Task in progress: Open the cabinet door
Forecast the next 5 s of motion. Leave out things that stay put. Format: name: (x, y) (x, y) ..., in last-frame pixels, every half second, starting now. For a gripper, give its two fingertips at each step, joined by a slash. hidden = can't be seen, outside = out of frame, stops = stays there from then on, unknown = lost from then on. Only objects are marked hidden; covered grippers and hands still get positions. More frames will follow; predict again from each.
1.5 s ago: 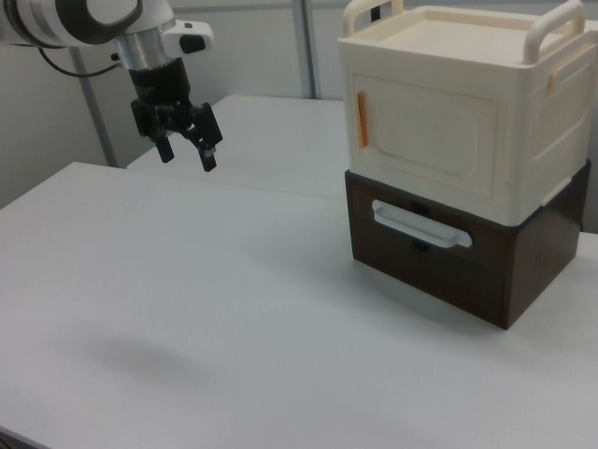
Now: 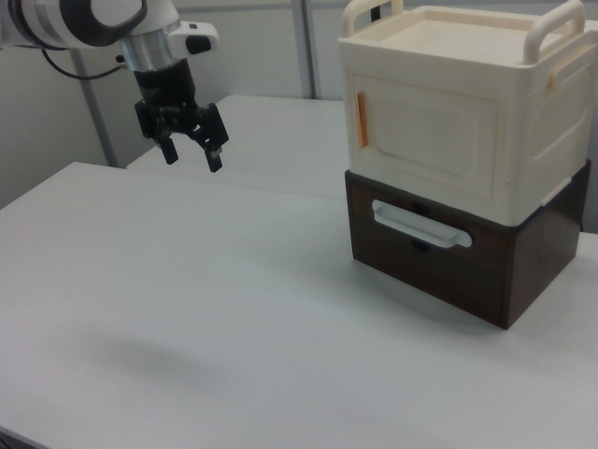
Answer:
cream cabinet door with copper handle: (424, 134) (424, 134) (424, 134) (424, 134) (424, 134) (424, 134) (424, 134) (424, 134) (424, 134) (422, 136) (415, 143)
gripper: (216, 170)/(176, 163) (242, 160)/(197, 158) (279, 161)/(236, 159) (294, 142)/(269, 140) (313, 121)/(291, 115) (338, 119)/(317, 112) (362, 110)/(341, 103) (366, 105)/(349, 99) (363, 104)/(358, 102) (360, 107)/(354, 106) (342, 121)/(336, 120)

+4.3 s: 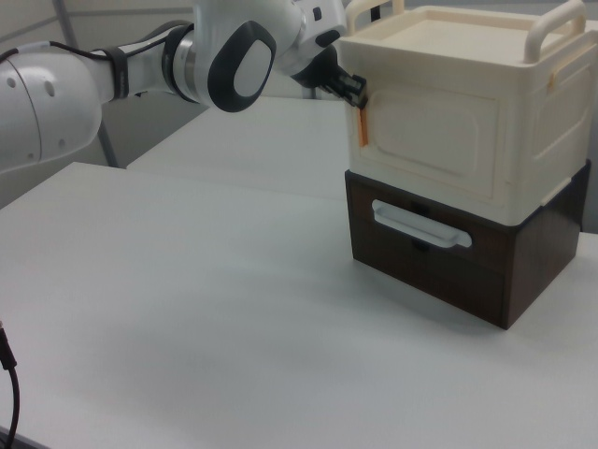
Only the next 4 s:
cream cabinet door with copper handle: (424, 134) (418, 140) (412, 146) (410, 157) (413, 169) (433, 184) (452, 197) (455, 198) (459, 199)
gripper: (363, 104)/(358, 102) (349, 115)/(343, 114) (335, 130)/(328, 129) (335, 166)/(320, 163) (381, 205)/(331, 187) (431, 234)/(370, 213) (387, 206)/(326, 185) (272, 143)/(225, 125) (198, 160)/(160, 145)

